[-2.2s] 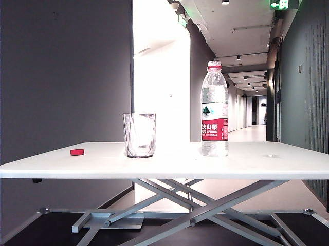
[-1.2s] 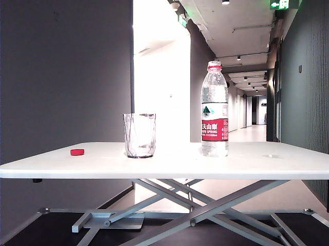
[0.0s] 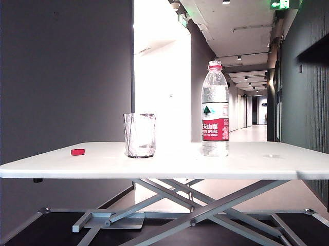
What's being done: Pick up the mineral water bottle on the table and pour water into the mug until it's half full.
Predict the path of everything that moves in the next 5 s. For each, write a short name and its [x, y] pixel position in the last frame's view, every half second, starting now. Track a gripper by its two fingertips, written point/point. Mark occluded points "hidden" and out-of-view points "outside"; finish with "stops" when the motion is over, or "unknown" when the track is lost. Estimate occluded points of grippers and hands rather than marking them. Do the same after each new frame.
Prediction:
clear water bottle with red label: [215, 110] [215, 110] [215, 110] [215, 110] [215, 110] [215, 110] [215, 110] [215, 110] [215, 110] [209, 110] [202, 109]
robot's right gripper: [298, 59]/[323, 63] [239, 89]/[267, 90] [217, 111]/[239, 112] [212, 110]/[232, 110] [206, 111]/[225, 111] [203, 119]/[221, 119] [202, 114]/[222, 114] [205, 113]/[217, 113] [206, 113]/[215, 113] [203, 111]/[212, 111] [195, 110]/[203, 110]

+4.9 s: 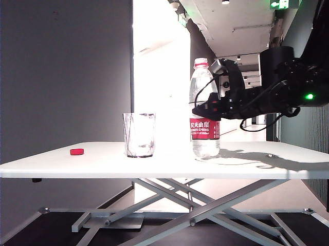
clear water bottle with red label: [204, 110] [195, 107] [189, 112] [193, 114] [195, 112] [198, 111] [199, 108] [201, 106] [203, 105] stops
robot's right gripper: [195, 111]/[203, 110] [184, 106]/[193, 102] [176, 118]/[184, 110] [182, 117]/[189, 108] [188, 119]/[193, 108] [193, 118]/[196, 107] [196, 114]/[197, 102] [200, 114]/[199, 102] [201, 112]/[200, 100] stops

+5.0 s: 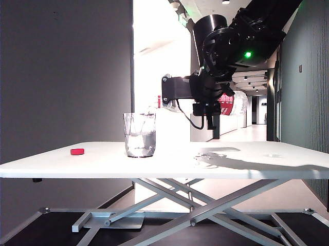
clear water bottle with red label: [202, 103] [200, 103] [189, 104] [193, 103] [218, 103] [222, 110] stops
robot's right gripper: [201, 111]/[199, 99] [196, 111]/[199, 99] [177, 110]/[187, 103] [188, 108]/[201, 106] [211, 104]/[220, 103] [212, 113]/[220, 113] [208, 114]/[221, 113] [209, 115]/[220, 114] [228, 108]/[234, 109] [255, 98]/[256, 98] [285, 65]/[285, 65]

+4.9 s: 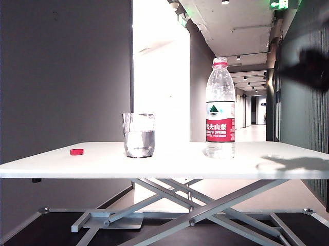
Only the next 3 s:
robot's right gripper: [281, 71]/[282, 71] outside outside outside outside stops

